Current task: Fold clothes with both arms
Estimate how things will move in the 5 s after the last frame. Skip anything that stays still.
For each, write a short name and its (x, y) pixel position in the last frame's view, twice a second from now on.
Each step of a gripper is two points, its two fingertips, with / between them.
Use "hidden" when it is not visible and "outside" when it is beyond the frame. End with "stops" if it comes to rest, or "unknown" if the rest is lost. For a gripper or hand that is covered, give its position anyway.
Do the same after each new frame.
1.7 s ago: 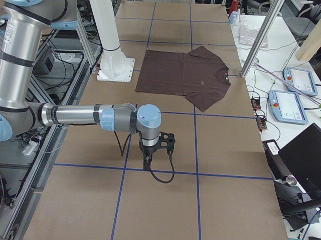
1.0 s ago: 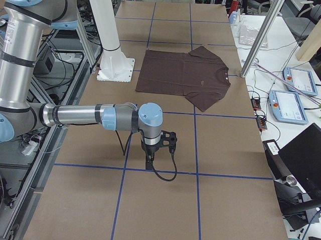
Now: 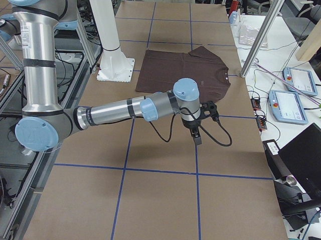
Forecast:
robot's left gripper: outside outside outside/(194, 2) stops
robot's right gripper: (197, 123)/(203, 139) (211, 100)/(215, 113) (213, 95)/(214, 106) (207, 100)/(208, 107) (205, 103)/(205, 110) (204, 104)/(204, 112) (204, 105)/(204, 111) (204, 106)/(204, 106) (205, 93)/(205, 93) (206, 84)/(206, 84) (206, 82)/(206, 82)

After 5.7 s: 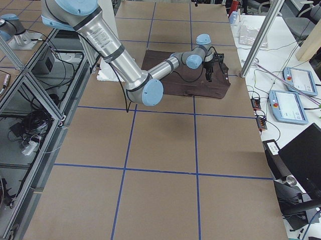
robot's left gripper: (203, 6)/(196, 10) (203, 21)/(200, 25) (202, 31)/(202, 34) (202, 41)/(202, 44) (201, 44)/(202, 48) (201, 45)/(202, 48) (201, 45)/(201, 48) (201, 46)/(201, 49) (201, 47)/(201, 48) (203, 47)/(203, 47) (203, 47)/(204, 47)
robot's right gripper: (213, 73)/(212, 82) (221, 85)/(222, 96) (218, 100)/(221, 113) (216, 102)/(219, 115) stops

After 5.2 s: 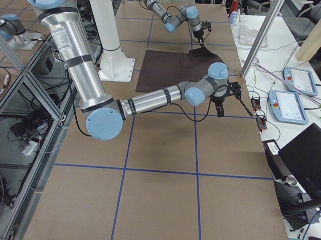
robot's left gripper: (203, 49)/(203, 49) (203, 52)/(203, 52) (201, 47)/(200, 52) (193, 42)/(191, 47) (178, 42)/(176, 47) (159, 47)/(158, 50) (150, 49)/(150, 52) (148, 50)/(147, 53) stops
robot's right gripper: (216, 102)/(219, 116) (216, 102)/(219, 115) (211, 90)/(212, 103) (184, 72)/(182, 84) (156, 68)/(152, 78) (148, 70)/(143, 79) stops

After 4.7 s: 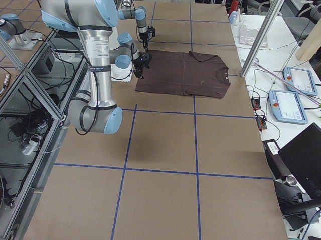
dark brown T-shirt: (183, 74) (183, 74) (183, 74) (183, 74) (183, 74) (183, 74) (180, 71) (177, 69) (175, 67) (178, 67) (181, 68)
robot's left gripper: (147, 52)/(147, 52) (146, 52)/(146, 52) (146, 51)/(146, 51) (146, 51)/(146, 51) (146, 50)/(146, 50) (146, 50)/(146, 50) (145, 48)/(145, 49) (138, 31)/(138, 31) (143, 24)/(143, 24) (165, 25)/(165, 25) (182, 34)/(182, 34)
robot's right gripper: (148, 69)/(143, 79) (146, 75)/(141, 83) (140, 82)/(137, 88) (139, 85)/(136, 91) (139, 87)/(136, 92) (138, 89)/(137, 90) (139, 86)/(139, 86) (135, 69)/(134, 69) (137, 61)/(137, 61) (162, 62)/(162, 62) (183, 69)/(183, 70)

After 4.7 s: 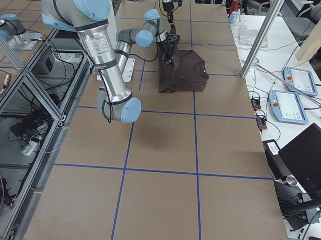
robot's left gripper: (173, 29)/(173, 29) (187, 39)/(187, 39) (194, 47)/(194, 48) (194, 49)/(194, 49) (193, 44)/(192, 47) (180, 39)/(179, 44) (169, 47)/(169, 50) (166, 49)/(166, 52) (165, 51)/(165, 52) (169, 49)/(169, 49) (189, 42)/(189, 42)
robot's right gripper: (174, 64)/(174, 65) (189, 73)/(189, 74) (195, 82)/(195, 82) (196, 86)/(196, 86) (198, 83)/(197, 87) (198, 77)/(196, 87) stops

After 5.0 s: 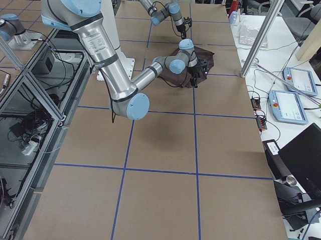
dark brown T-shirt: (186, 67) (191, 65) (196, 62) (201, 60) (202, 60) (202, 60) (202, 60) (202, 60) (199, 62) (192, 67) (186, 72)
robot's left gripper: (190, 42)/(190, 42) (216, 41)/(216, 41) (217, 39)/(217, 42) (214, 34)/(212, 40) (213, 34)/(211, 41) (212, 35)/(210, 41) (212, 35)/(210, 41) (212, 35)/(210, 41) (211, 37)/(209, 43) (210, 38)/(208, 44) (209, 40)/(207, 45)
robot's right gripper: (199, 78)/(196, 87) (199, 77)/(196, 86) (198, 75)/(195, 84) (198, 70)/(195, 78) (198, 69)/(195, 76) (195, 71)/(193, 77) (194, 72)/(192, 77) (193, 74)/(193, 74) (188, 74)/(188, 74) (172, 81)/(172, 82) (166, 86)/(166, 86)

